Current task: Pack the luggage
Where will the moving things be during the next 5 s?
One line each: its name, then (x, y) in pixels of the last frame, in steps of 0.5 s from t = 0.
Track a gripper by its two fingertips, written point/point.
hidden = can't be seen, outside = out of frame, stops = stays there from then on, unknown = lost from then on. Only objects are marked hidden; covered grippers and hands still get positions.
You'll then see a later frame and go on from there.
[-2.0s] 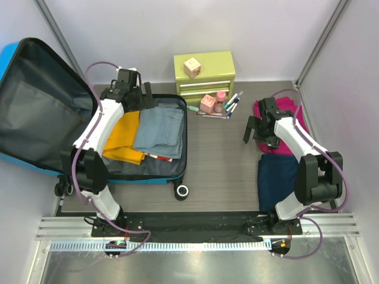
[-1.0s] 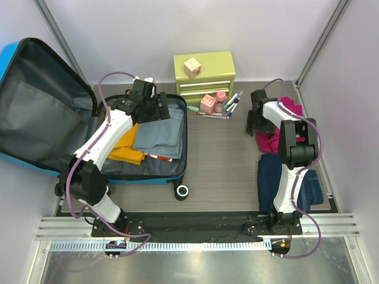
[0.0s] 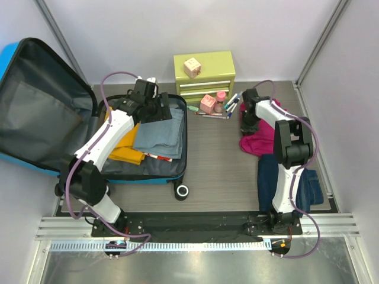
magenta garment: (266, 127) (243, 136) (235, 142) (233, 143) (233, 143) (233, 143) (234, 143) (237, 142) (240, 142) stops
robot's left gripper: (155, 119)/(171, 117) (163, 123)/(179, 121) (181, 130)/(198, 129) (190, 135)/(207, 132) (198, 136)/(215, 134) (197, 132)/(215, 130) (203, 124)/(222, 124) (215, 143)/(234, 144) (215, 145)/(232, 147) (214, 145)/(229, 145) (218, 143)/(232, 141)
robot's right gripper: (244, 137)/(246, 137) (227, 148)/(228, 149) (216, 153)/(218, 154) (216, 146)/(234, 151) (233, 148)/(250, 153) (233, 150)/(249, 155) (234, 151)/(251, 157) (240, 153)/(255, 160) (245, 151)/(260, 160) stops

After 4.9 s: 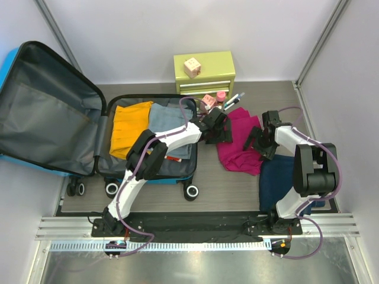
magenta garment: (240, 142) (241, 142) (240, 143) (235, 146) (224, 147) (213, 147) (203, 139) (186, 136) (171, 135) stops
robot's left gripper: (217, 143)/(232, 141) (224, 142)/(229, 141) (224, 141)/(225, 141) (216, 142)/(217, 142) (206, 133)/(207, 134) (199, 130)/(200, 131) (190, 124)/(191, 124) (165, 118)/(165, 118) (154, 120)/(154, 120) (137, 117)/(157, 118) (140, 107)/(161, 104)
robot's right gripper: (245, 151)/(260, 160) (245, 151)/(260, 160) (244, 151)/(260, 160) (243, 152)/(260, 161) (243, 153)/(260, 161) (244, 153)/(261, 162) (244, 154)/(261, 162) (244, 154)/(262, 162) (244, 154)/(262, 162) (246, 155)/(265, 163) (261, 153)/(282, 161)

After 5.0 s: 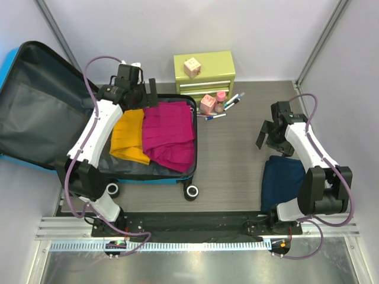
dark blue folded jeans: (291, 184) (276, 174) (262, 164) (251, 156) (251, 156) (251, 155) (249, 155) (247, 154) (234, 143) (194, 126) (149, 130)
robot's left gripper: (136, 107)/(157, 104) (157, 117)/(178, 114) (161, 121)/(181, 118) (191, 132)/(210, 130) (216, 142)/(235, 142) (219, 155)/(236, 155) (221, 157)/(235, 157) (233, 156)/(233, 156) (230, 141)/(231, 141) (176, 118)/(176, 118) (129, 131)/(130, 130)
robot's right gripper: (261, 149)/(282, 156) (260, 175)/(272, 179) (249, 167)/(251, 168) (221, 144)/(235, 149) (254, 143)/(272, 152) (256, 160)/(275, 168) (257, 160)/(274, 168) (261, 163)/(264, 164) (258, 147)/(262, 149) (206, 129)/(210, 130) (164, 134)/(169, 135)

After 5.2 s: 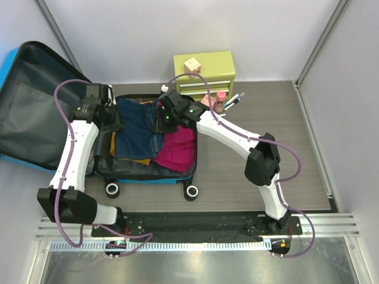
dark blue folded jeans: (139, 130) (134, 133) (131, 144) (133, 146) stops
robot's left gripper: (119, 129)/(120, 129) (115, 132)/(115, 132) (112, 141)/(113, 141) (91, 131)/(111, 126) (86, 122)/(107, 115) (80, 129)/(103, 121) (86, 133)/(109, 125) (88, 136)/(111, 127) (85, 136)/(108, 128) (45, 148)/(67, 127) (18, 180)/(36, 151)
robot's right gripper: (155, 132)/(159, 132) (150, 135)/(154, 135) (146, 146)/(151, 146) (150, 153)/(168, 150) (162, 134)/(181, 133) (171, 130)/(189, 128) (159, 142)/(176, 138) (154, 148)/(171, 143) (172, 135)/(191, 132) (177, 134)/(195, 132) (178, 137)/(195, 134)

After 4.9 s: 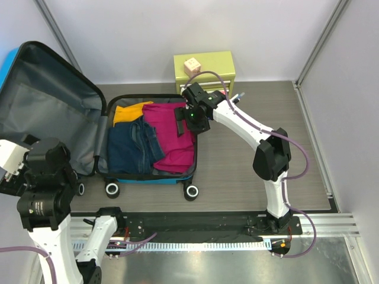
blue hard-shell suitcase: (95, 122) (95, 122) (95, 122) (95, 122) (95, 122) (95, 122) (97, 121) (99, 120) (101, 120) (108, 117) (116, 115)
magenta garment: (170, 137) (170, 137) (170, 137) (170, 137) (170, 137) (170, 137) (171, 137) (172, 137) (173, 137) (178, 139) (183, 141)
dark blue folded jeans: (134, 146) (134, 146) (134, 146) (134, 146) (134, 146) (134, 146) (135, 146) (136, 146) (136, 146) (140, 144) (144, 143)
robot's left gripper: (18, 179)/(35, 149) (18, 166)/(38, 140) (7, 162)/(24, 135) outside/(9, 134) outside/(6, 137) (4, 146)/(4, 146) (13, 147)/(13, 147) (23, 144)/(23, 143) (30, 138)/(31, 137) (44, 126)/(45, 125) (46, 126)/(46, 125)
robot's right gripper: (178, 136)/(196, 134) (175, 138)/(192, 136) (176, 138)/(192, 136) (177, 139)/(193, 136) (177, 136)/(194, 133) (178, 136)/(194, 133) (176, 133)/(193, 130) (177, 129)/(194, 126) (185, 120)/(203, 118) (191, 122)/(209, 121) (215, 134)/(232, 135)

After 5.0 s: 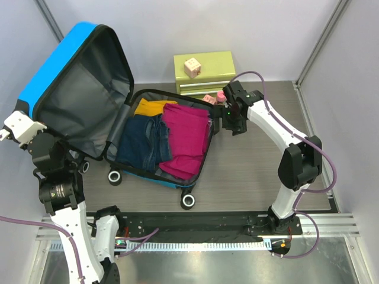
blue hard-shell suitcase: (116, 115) (117, 114) (119, 115) (130, 114) (146, 124) (156, 133) (159, 134) (159, 134) (157, 137) stops
robot's left gripper: (46, 126)/(46, 125) (49, 125)/(49, 125) (56, 127)/(57, 126) (81, 133)/(81, 132) (109, 151)/(118, 151) (112, 170)/(128, 170) (101, 152)/(117, 143) (102, 124)/(119, 115) (90, 117)/(106, 106) (81, 131)/(95, 119) (87, 142)/(101, 131)
robot's right gripper: (214, 134)/(232, 135) (209, 131)/(224, 133) (208, 136)/(215, 137) (208, 139)/(215, 140) (208, 139)/(214, 140) (208, 140)/(216, 141) (210, 138)/(226, 140) (213, 133)/(230, 137) (235, 126)/(252, 133) (222, 138)/(238, 143) (208, 142)/(225, 146)

